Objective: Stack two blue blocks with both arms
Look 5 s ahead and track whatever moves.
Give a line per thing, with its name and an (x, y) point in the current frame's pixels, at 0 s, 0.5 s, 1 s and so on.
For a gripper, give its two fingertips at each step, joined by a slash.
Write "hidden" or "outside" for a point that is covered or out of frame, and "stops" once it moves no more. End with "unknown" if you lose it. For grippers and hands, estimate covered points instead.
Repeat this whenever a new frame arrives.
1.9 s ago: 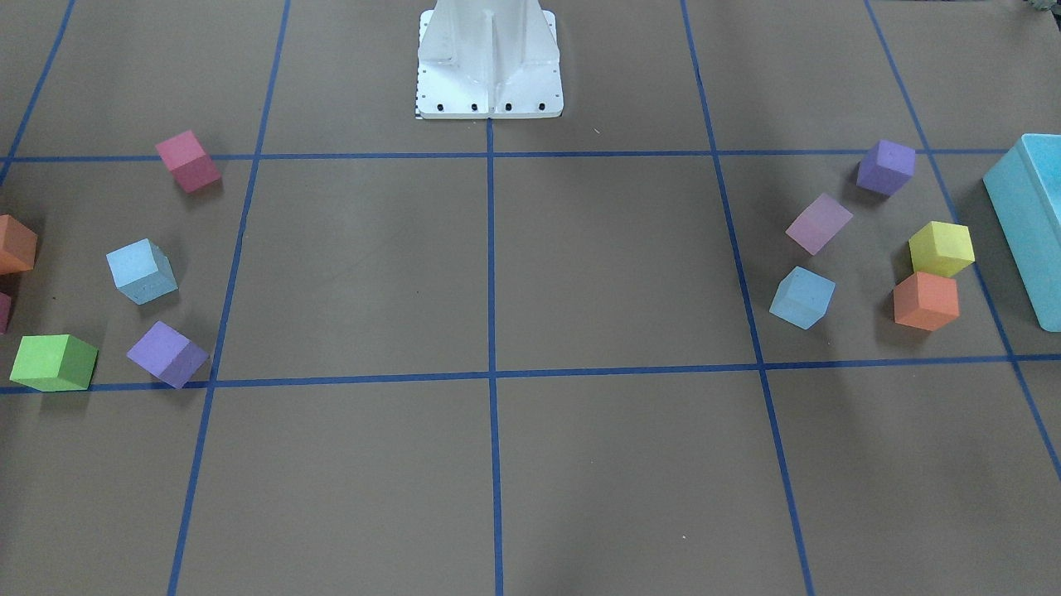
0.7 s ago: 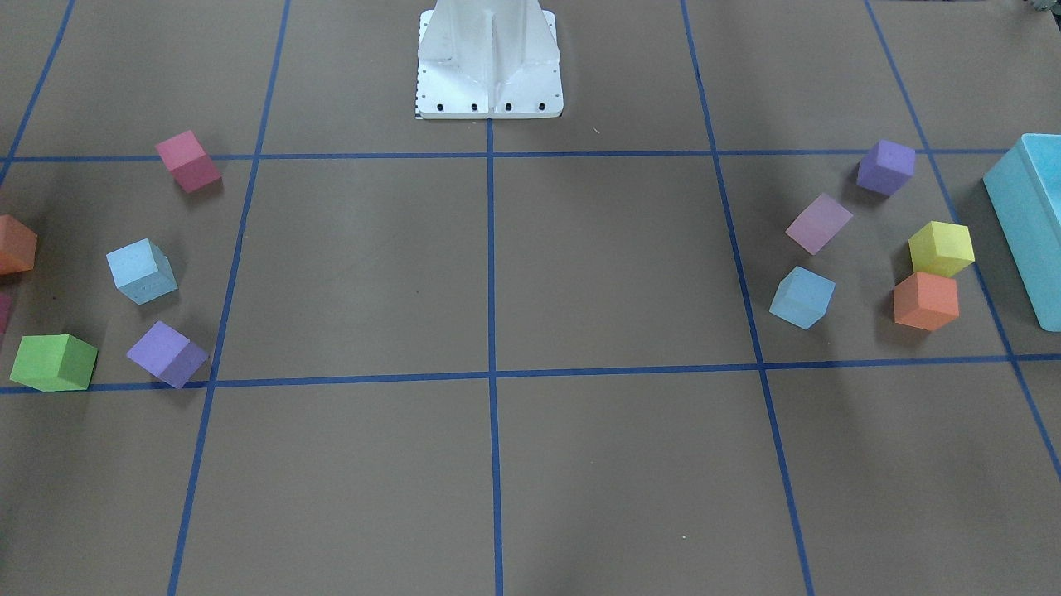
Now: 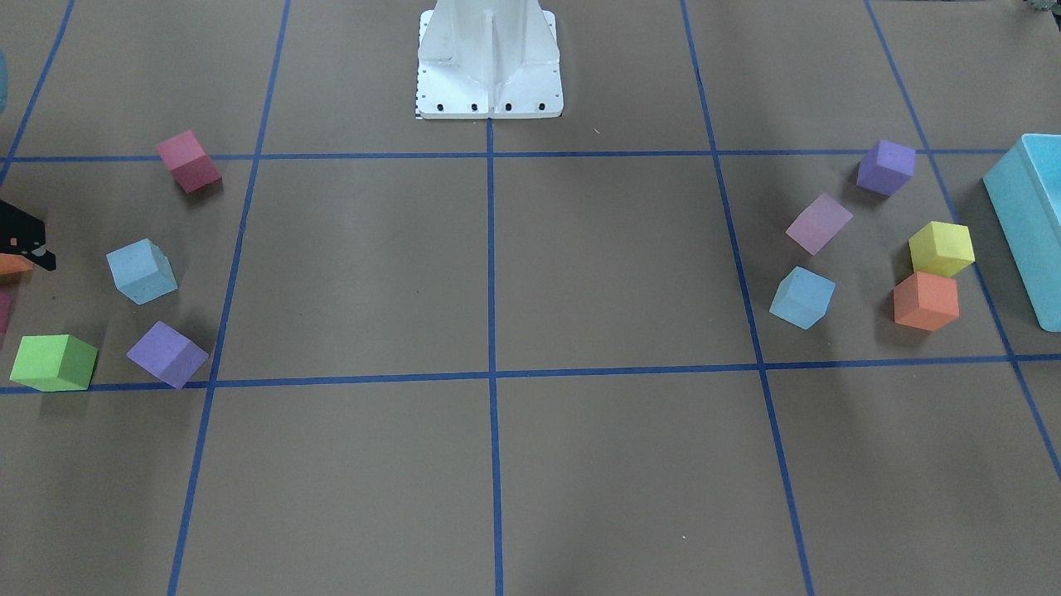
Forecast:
light blue block: (141, 272) (141, 272) (141, 272) (141, 272) (141, 272) (141, 272) (142, 272) (142, 273) (149, 274) (165, 275) (181, 276)
robot's right gripper: (50, 266)/outside (98, 261)/(28, 287) (148, 262)/(82, 288) (162, 260)/(98, 284) (154, 258)/(93, 283) (168, 260)/(108, 284) (172, 260)/(113, 284) (174, 260)/(118, 283) (171, 265)/(123, 284) (168, 269)/(131, 283) (191, 268)/(156, 284)

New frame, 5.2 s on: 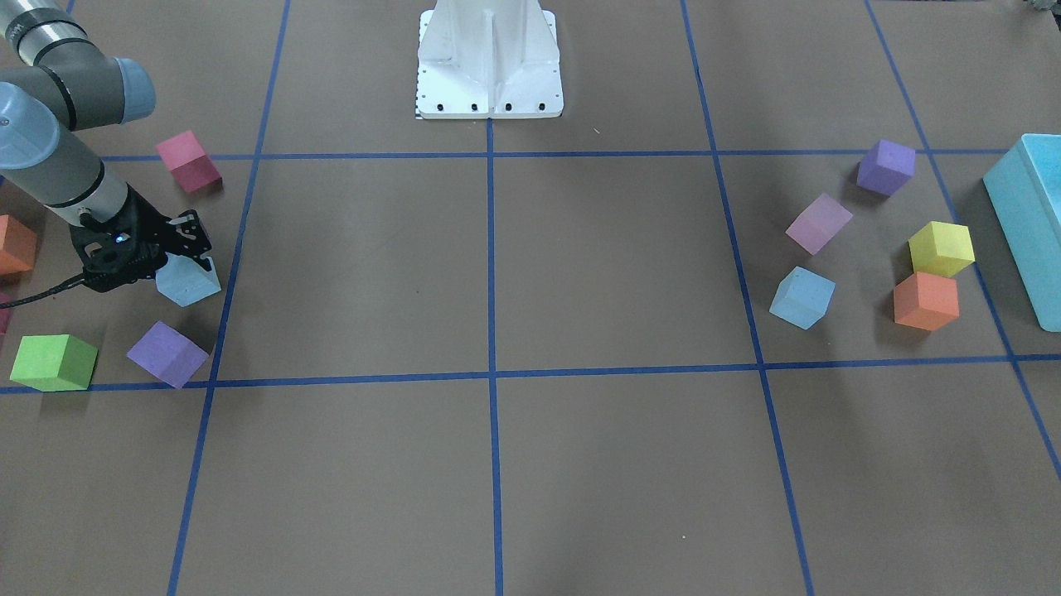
light blue block: (186, 276) (282, 264) (373, 254) (418, 256) (463, 258) (472, 261) (478, 265) stops
robot's left gripper: outside outside outside outside outside outside outside outside outside outside (1028, 336)/(955, 313)
robot's right gripper: (211, 270)/(177, 285) (302, 268)/(265, 279) (394, 247)/(359, 254) (445, 243)/(410, 247) (483, 259)/(449, 261) (495, 272)/(462, 273) (498, 270)/(466, 272) (505, 268)/(460, 271) (507, 267)/(450, 272) (431, 296)/(368, 305) (314, 326)/(244, 338)

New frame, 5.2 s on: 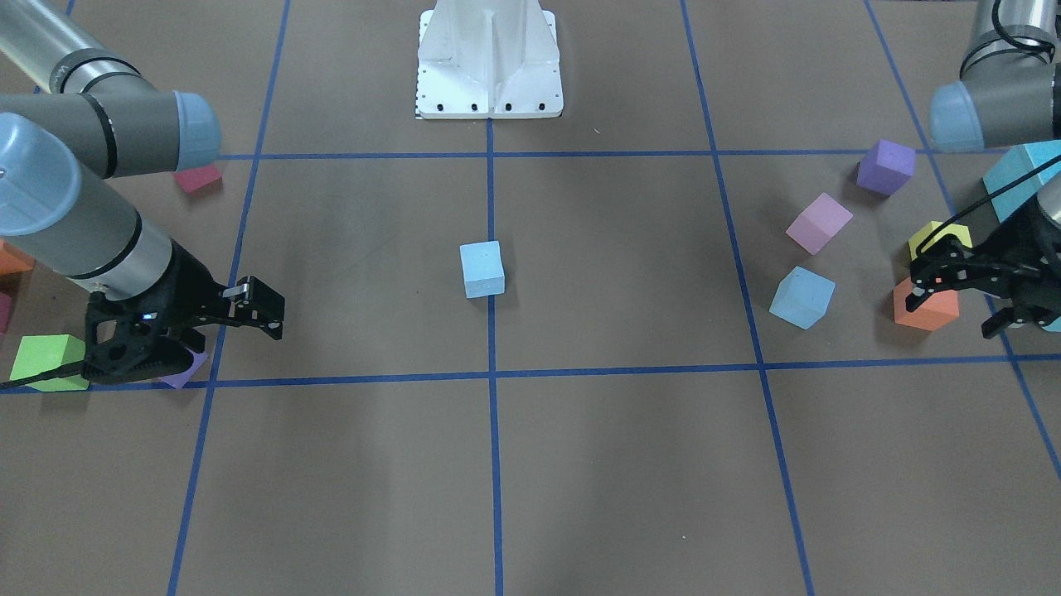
light blue block: (802, 298) (802, 298) (802, 298) (802, 298) (802, 298) (802, 298) (801, 298) (799, 298) (797, 298) (754, 283) (682, 258)
robot's left gripper: (986, 333)/(914, 308) (903, 319)/(840, 293) (862, 311)/(803, 287) (855, 311)/(798, 289) (840, 307)/(785, 284) (834, 308)/(781, 286) (827, 308)/(778, 287) (819, 307)/(779, 290) (815, 307)/(779, 291) (805, 307)/(769, 292) (746, 276)/(705, 267)
robot's right gripper: (280, 334)/(209, 347) (221, 344)/(146, 359) (217, 345)/(141, 361) (220, 344)/(144, 361) (221, 344)/(146, 361) (223, 346)/(147, 362) (216, 348)/(140, 364) (119, 371)/(36, 389) outside outside outside

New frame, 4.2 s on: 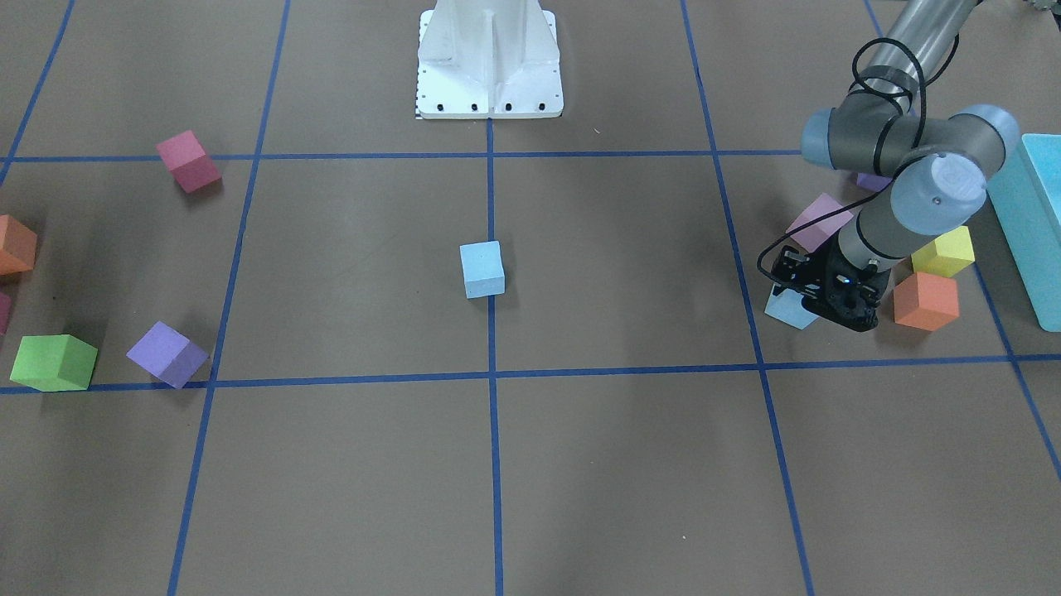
light blue block: (796, 298) (724, 273) (653, 248) (582, 233) (524, 242) (508, 249) (493, 256) (486, 252) stops
robot's left gripper: (813, 307)/(778, 292) (786, 302)/(749, 288) (704, 253)/(662, 249) (602, 226)/(560, 226) (531, 242)/(489, 241) (508, 256)/(467, 256) (510, 259)/(469, 259) (509, 250)/(468, 252) stops

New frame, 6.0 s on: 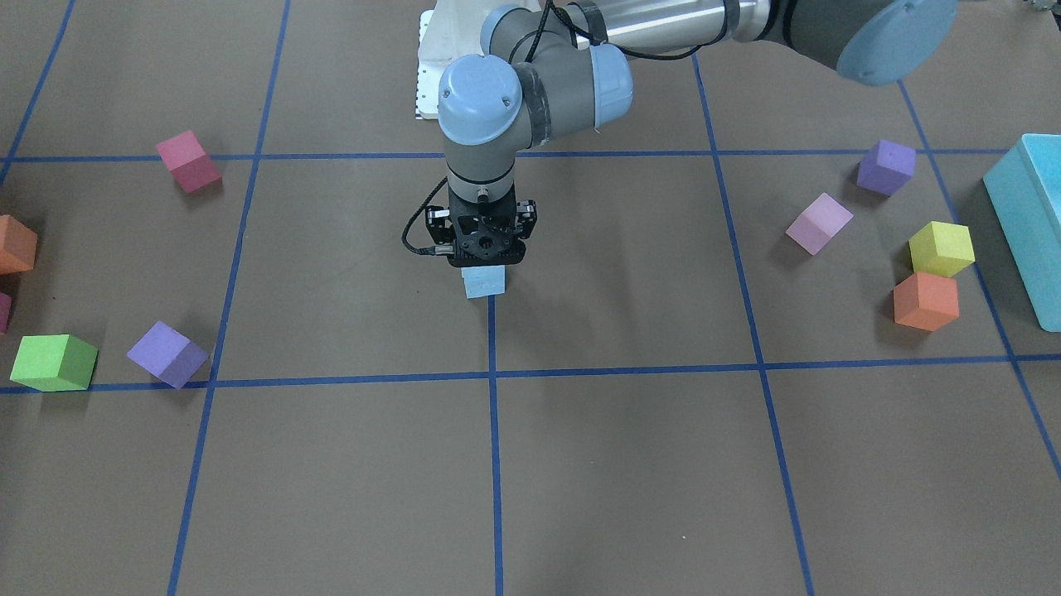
robot's left gripper: (505, 248)/(462, 250) (508, 246)/(458, 248) (516, 233)/(453, 233) (663, 236)/(594, 227) (908, 266)/(833, 252) outside/(1013, 239) outside outside outside stops

